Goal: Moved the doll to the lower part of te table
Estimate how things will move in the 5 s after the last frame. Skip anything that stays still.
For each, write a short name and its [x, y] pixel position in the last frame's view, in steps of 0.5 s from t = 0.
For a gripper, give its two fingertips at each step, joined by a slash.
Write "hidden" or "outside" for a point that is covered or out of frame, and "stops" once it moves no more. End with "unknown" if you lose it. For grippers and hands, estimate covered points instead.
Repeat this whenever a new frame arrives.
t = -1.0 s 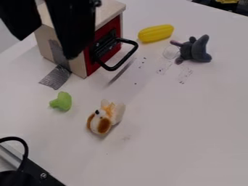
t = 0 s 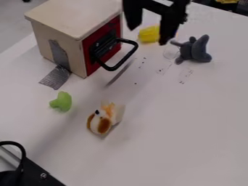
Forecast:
gray plush mouse: [194, 50] [194, 50] [194, 50] [194, 50] [194, 50] [194, 50] [194, 50] [195, 48] [190, 29] [184, 22] [180, 62]
black robot gripper: [131, 30]/[162, 45] [166, 29]/[192, 39] [187, 27]/[208, 35] [191, 41]/[212, 49] [193, 36]/[215, 45] [194, 34]/[217, 44] [191, 44]/[213, 53] [192, 46]/[202, 50] [188, 27]/[198, 30] [181, 17]/[193, 22] [169, 50]/[187, 59]

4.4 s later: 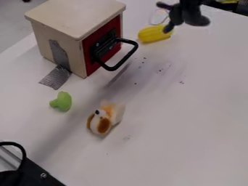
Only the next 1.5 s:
gray plush mouse: [185, 14] [181, 54] [177, 94] [173, 133]
black robot gripper: [184, 11]/[194, 15] [172, 44]/[188, 51] [160, 76]/[182, 88] [148, 109]/[176, 124]

